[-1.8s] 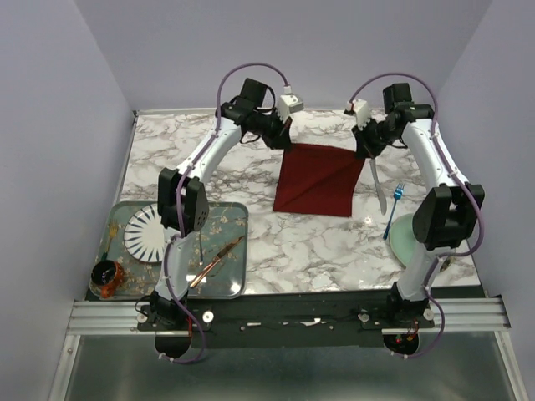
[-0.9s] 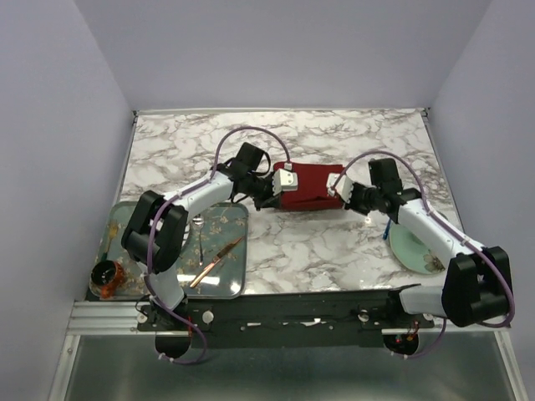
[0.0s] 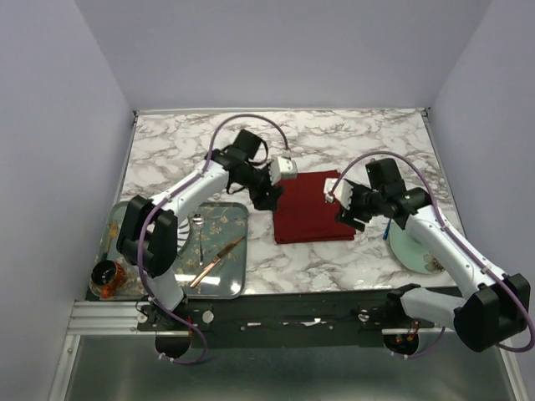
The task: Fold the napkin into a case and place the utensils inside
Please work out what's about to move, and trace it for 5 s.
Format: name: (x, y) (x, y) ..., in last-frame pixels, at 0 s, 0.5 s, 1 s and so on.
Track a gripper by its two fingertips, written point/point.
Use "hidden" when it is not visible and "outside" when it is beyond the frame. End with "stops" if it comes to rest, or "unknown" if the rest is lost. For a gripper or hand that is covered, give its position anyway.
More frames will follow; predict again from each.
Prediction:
dark red napkin: (311, 208) (311, 208) (311, 209) (312, 210) (312, 210) (312, 210) (312, 213) (311, 210) (305, 208) (308, 217) (305, 218)
robot's left gripper: (276, 195)/(279, 210) (279, 186)/(283, 188) (269, 204)/(273, 206) (285, 218)/(290, 232) (280, 221)/(285, 234) (279, 220)/(284, 234) (279, 220)/(284, 233) (277, 193)/(283, 202) (286, 220)/(288, 223) (272, 210)/(279, 218) (265, 230)/(267, 233)
robot's right gripper: (343, 222)/(347, 201) (337, 223)/(343, 216) (334, 225)/(341, 221) (349, 221)/(360, 220) (346, 225)/(356, 227) (351, 225)/(351, 225) (353, 235)/(353, 235) (353, 225)/(353, 225) (348, 194)/(358, 194) (346, 206)/(363, 205) (343, 208)/(349, 210)

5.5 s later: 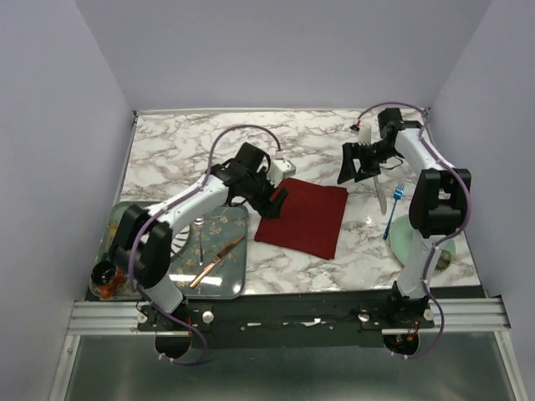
robot's left gripper: (269, 203)/(281, 217) (283, 200)/(289, 213) (289, 215)/(293, 223) (316, 227)/(317, 233) (310, 237)/(311, 238) (311, 236)/(311, 236) stops
robot's right gripper: (339, 182)/(354, 181) (337, 212)/(347, 215) (331, 204)/(338, 208) (334, 225)/(342, 230) (329, 233)/(339, 243) (330, 226)/(340, 234) (329, 227)/(338, 236) (329, 226)/(338, 235) (328, 230)/(337, 240) (332, 239)/(336, 244) (337, 245)/(337, 245)

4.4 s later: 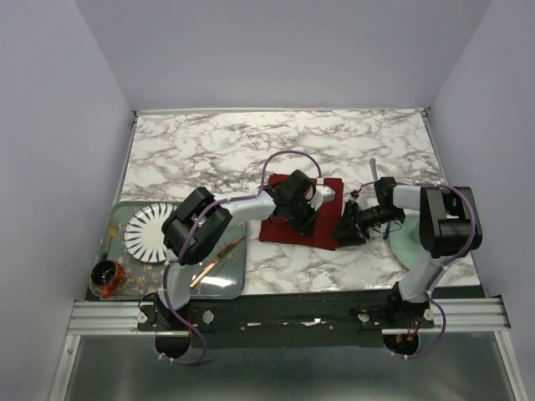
dark red napkin: (303, 212) (302, 211) (301, 209) (299, 208) (298, 206) (305, 204) (312, 202) (313, 200) (312, 201) (311, 204) (307, 217)
robot's left gripper: (312, 234)/(312, 234) (312, 234)/(312, 234) (303, 219)/(312, 228) (284, 172)/(300, 197) (282, 211)/(294, 216) (285, 219)/(296, 218) (302, 227)/(310, 219) (300, 233)/(310, 224) (298, 229)/(308, 221) (303, 198)/(317, 196) (289, 223)/(303, 220)
robot's right gripper: (330, 237)/(336, 244) (336, 246)/(336, 246) (336, 232)/(343, 238) (331, 193)/(342, 181) (304, 228)/(311, 238) (313, 218)/(321, 231) (313, 217)/(320, 229) (317, 222)/(322, 236) (321, 222)/(326, 235) (320, 179)/(326, 189) (320, 200)/(325, 213)

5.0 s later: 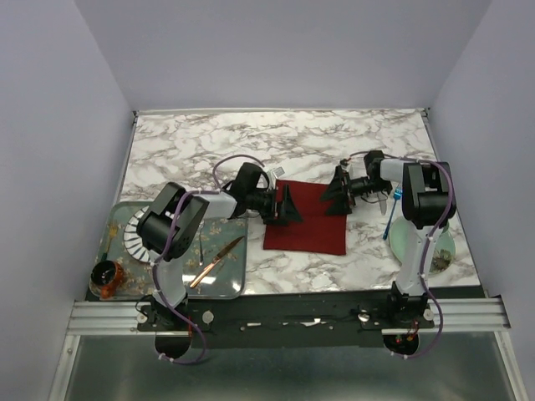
robot's left gripper: (289, 223)/(303, 220) (296, 203)/(310, 203) (292, 210)/(306, 208) (281, 184)/(299, 191) (257, 181)/(277, 191) (253, 182)/(273, 192) (248, 181)/(269, 190) (247, 180)/(268, 188) (245, 178)/(266, 185) stops
robot's right gripper: (320, 200)/(325, 213) (320, 178)/(324, 191) (321, 183)/(325, 197) (334, 173)/(344, 178) (338, 190)/(349, 195) (338, 187)/(347, 191) (339, 188)/(347, 192) (339, 189)/(346, 193) (340, 187)/(346, 189) (335, 190)/(344, 193) (334, 192)/(342, 194)

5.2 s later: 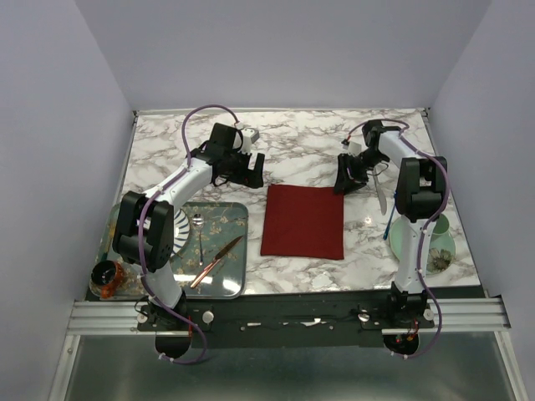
dark red napkin: (303, 222) (303, 222) (303, 222) (302, 224) (302, 228) (302, 232) (302, 236) stops
robot's left gripper: (241, 177)/(262, 184) (241, 177)/(262, 184) (238, 179)/(259, 185) (231, 180)/(252, 183) (230, 181)/(250, 186) (259, 177)/(262, 189) (285, 181)/(284, 194) (287, 189)/(286, 199) (289, 185)/(288, 194) (288, 188)/(286, 194) (286, 194)/(284, 199)
robot's right gripper: (334, 192)/(342, 194) (337, 192)/(338, 192) (334, 189)/(334, 189) (325, 200)/(325, 200) (331, 232)/(331, 232) (330, 233)/(330, 233) (332, 235)/(332, 235) stops

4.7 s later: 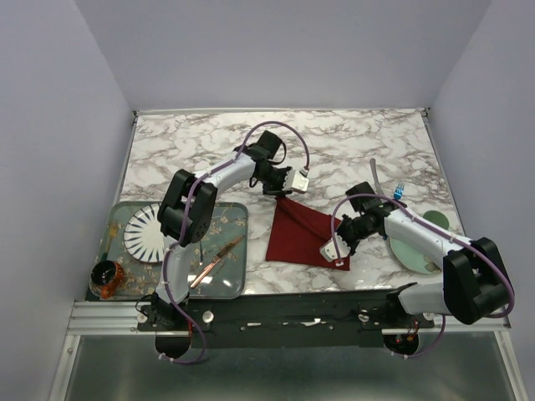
dark red napkin: (303, 236) (303, 237) (303, 237) (310, 242) (316, 246) (312, 245) (299, 234) stops
robot's left gripper: (287, 192)/(286, 197) (286, 193)/(283, 200) (283, 198)/(283, 198) (279, 210)/(279, 210) (280, 226)/(280, 226) (277, 220)/(277, 220) (267, 209)/(267, 209) (267, 210)/(267, 213) (274, 206)/(272, 217) (280, 208)/(276, 221) (284, 214)/(280, 226)
robot's right gripper: (333, 236)/(333, 236) (333, 236)/(333, 236) (333, 235)/(333, 235) (338, 233)/(338, 233) (344, 237)/(343, 236) (342, 244)/(342, 243) (343, 243)/(334, 226) (340, 219)/(344, 206) (336, 228)/(343, 224) (341, 227)/(348, 226) (341, 238)/(348, 239)

